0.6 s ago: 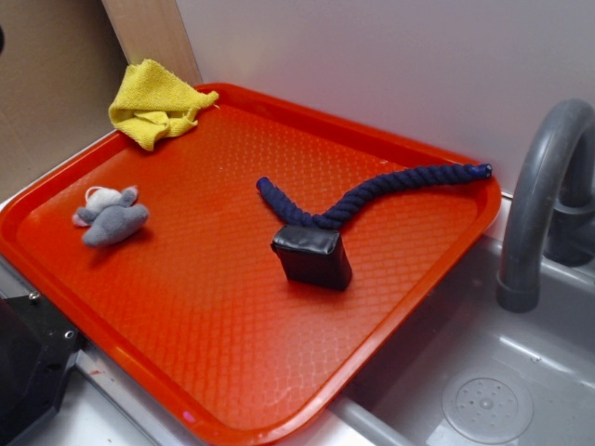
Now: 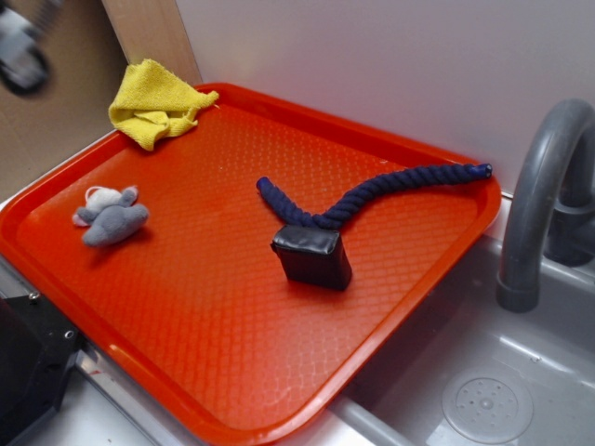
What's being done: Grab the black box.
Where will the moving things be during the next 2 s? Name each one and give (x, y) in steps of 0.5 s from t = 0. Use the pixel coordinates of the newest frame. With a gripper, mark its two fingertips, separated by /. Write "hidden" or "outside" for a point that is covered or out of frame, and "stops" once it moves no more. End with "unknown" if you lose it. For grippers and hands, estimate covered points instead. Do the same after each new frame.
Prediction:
black box: (312, 257) (312, 257) (312, 257) (247, 190) (182, 122)
robot's right gripper: (20, 62)/(45, 88) (237, 129)/(237, 178) (278, 200)/(256, 266) (330, 250)/(318, 300) (245, 153)/(243, 189)

